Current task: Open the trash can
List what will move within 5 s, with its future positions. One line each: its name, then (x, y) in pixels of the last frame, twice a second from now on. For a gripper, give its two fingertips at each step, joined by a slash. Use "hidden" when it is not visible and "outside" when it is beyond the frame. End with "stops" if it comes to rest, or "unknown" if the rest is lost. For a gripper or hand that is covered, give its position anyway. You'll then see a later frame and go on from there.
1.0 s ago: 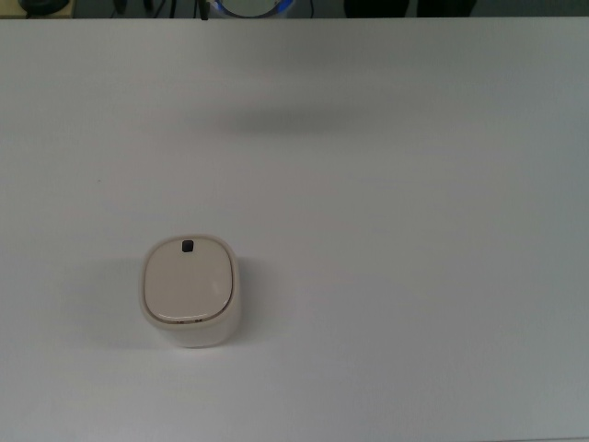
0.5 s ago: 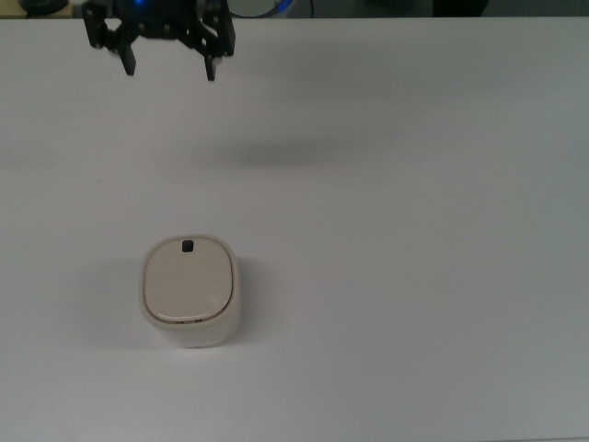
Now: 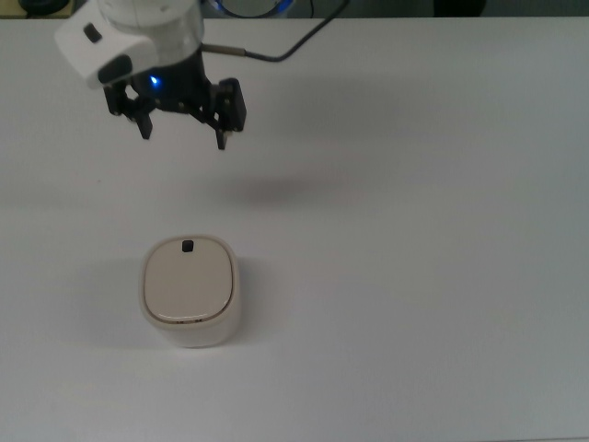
gripper: (150, 132)/(218, 142) (171, 165)/(217, 173) (180, 178)/(189, 179) (182, 212)/(183, 212) (182, 236)/(183, 236) (193, 250)/(193, 250) (190, 253)/(191, 253) (178, 239)/(190, 241) (152, 176)/(202, 189) (116, 86)/(189, 102) (98, 32)/(175, 45)

